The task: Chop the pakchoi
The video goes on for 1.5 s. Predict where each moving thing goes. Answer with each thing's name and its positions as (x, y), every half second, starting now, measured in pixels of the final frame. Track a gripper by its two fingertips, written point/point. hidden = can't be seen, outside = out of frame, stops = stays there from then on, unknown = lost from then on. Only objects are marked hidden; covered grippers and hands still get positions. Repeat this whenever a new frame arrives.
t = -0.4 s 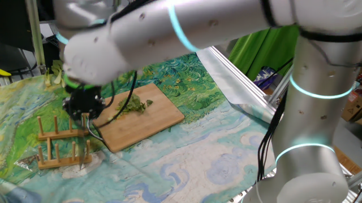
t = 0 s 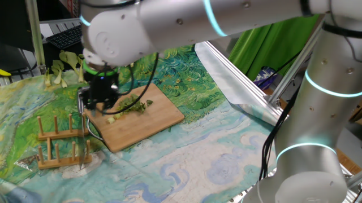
gripper: (98, 113)/(104, 112) (115, 104)/(117, 104) (122, 96)/(122, 96) (124, 94)/(124, 94)

